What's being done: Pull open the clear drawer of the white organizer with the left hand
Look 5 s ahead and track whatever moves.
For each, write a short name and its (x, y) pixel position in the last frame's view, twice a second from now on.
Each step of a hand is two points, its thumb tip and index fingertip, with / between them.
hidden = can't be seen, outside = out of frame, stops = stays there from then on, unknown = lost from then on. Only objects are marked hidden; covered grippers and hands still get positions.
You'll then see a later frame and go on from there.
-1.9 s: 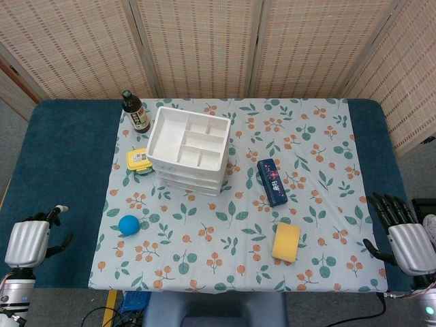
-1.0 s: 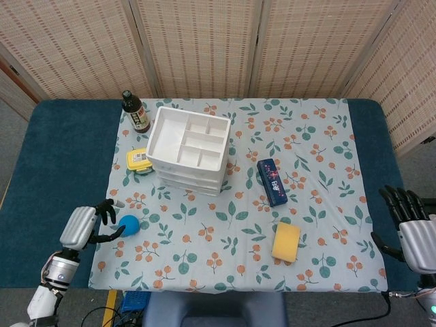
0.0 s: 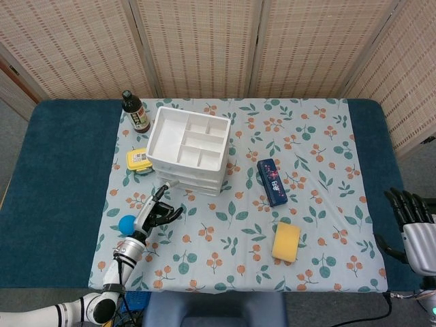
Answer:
clear plastic drawer: (189, 155) (189, 155) (189, 155) (189, 155) (189, 155) (190, 155) (191, 156) (190, 157) (190, 159) (189, 163) (188, 167)
left hand: (182, 208)/(178, 182) (190, 202)/(186, 177) (193, 197)/(190, 175) (193, 193)/(192, 174) (193, 190)/(193, 174) (193, 189)/(194, 174) (193, 189)/(195, 175) (190, 190)/(192, 177) (188, 192)/(190, 181) (186, 196)/(188, 185) (184, 199)/(186, 188)
right hand: (376, 235)/(386, 192) (379, 237)/(388, 193) (382, 237)/(391, 194) (382, 237)/(392, 194) (383, 237)/(393, 194) (384, 238)/(394, 195) (384, 237)/(394, 194) (383, 238)/(393, 195) (382, 239)/(391, 196) stops

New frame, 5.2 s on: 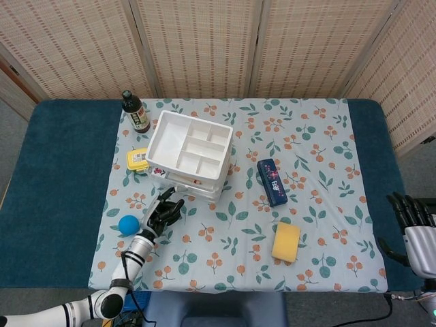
clear plastic drawer: (187, 168) (187, 168) (187, 168) (187, 168) (187, 168) (187, 168) (186, 170) (185, 176) (181, 185) (179, 193) (177, 196)
small round black object: hidden hidden hidden hidden hidden hidden hidden (166, 172) (162, 181) (159, 187) (158, 191)
mahjong tile: (159, 172) (159, 172) (159, 172) (159, 172) (159, 172) (159, 172) (158, 175) (157, 180) (153, 190) (151, 197) (149, 200)
short wooden pencil: (188, 178) (188, 178) (188, 178) (188, 178) (188, 178) (188, 178) (187, 180) (185, 185) (181, 195) (177, 204) (175, 213)
left hand: (183, 200)/(185, 189) (177, 211)/(175, 189) (159, 218)/(160, 196) (160, 209)/(162, 181) (161, 203)/(163, 174) (163, 200)/(163, 174) (163, 201)/(162, 178) (161, 204)/(160, 184) (158, 211)/(157, 194) (155, 218)/(154, 202) (153, 223)/(152, 206)
right hand: (379, 238)/(388, 196) (381, 238)/(390, 195) (384, 236)/(394, 193) (386, 237)/(396, 194) (388, 238)/(399, 196) (390, 239)/(402, 196) stops

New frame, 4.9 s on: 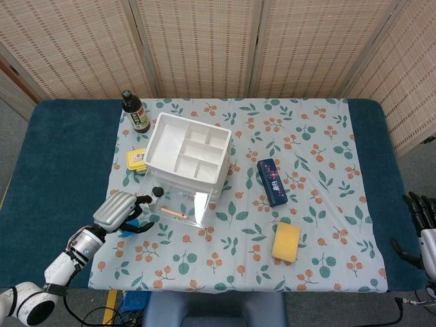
left hand: (153, 223)/(152, 207) (151, 219)/(152, 200) (147, 203)/(150, 185) (152, 193)/(158, 177) (153, 193)/(161, 179) (155, 193)/(162, 180) (157, 193)/(162, 181) (159, 193)/(163, 182) stops
right hand: (391, 238)/(404, 196) (395, 239)/(408, 196) (405, 236)/(420, 192) (414, 235)/(432, 191) (415, 236)/(433, 192) stops

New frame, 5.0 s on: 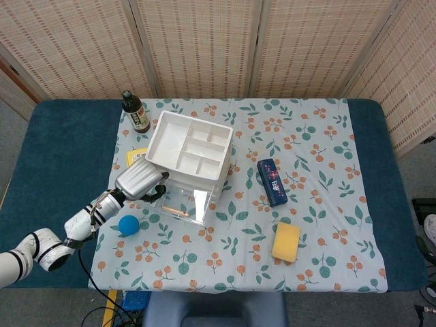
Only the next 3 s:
small round black object: (161, 189) (152, 187) (120, 190) (92, 202) (104, 206) (119, 203) (126, 205)
left hand: (161, 193)/(163, 183) (153, 192)/(153, 181) (122, 194)/(119, 184) (95, 205)/(90, 196) (106, 209)/(102, 200) (118, 205)/(114, 194) (106, 198)/(104, 177)
right hand: (417, 236)/(435, 193) (416, 236)/(434, 192) (410, 234)/(428, 190) (405, 233)/(423, 189) (409, 235)/(427, 190) (410, 236)/(429, 191) (407, 236)/(424, 191)

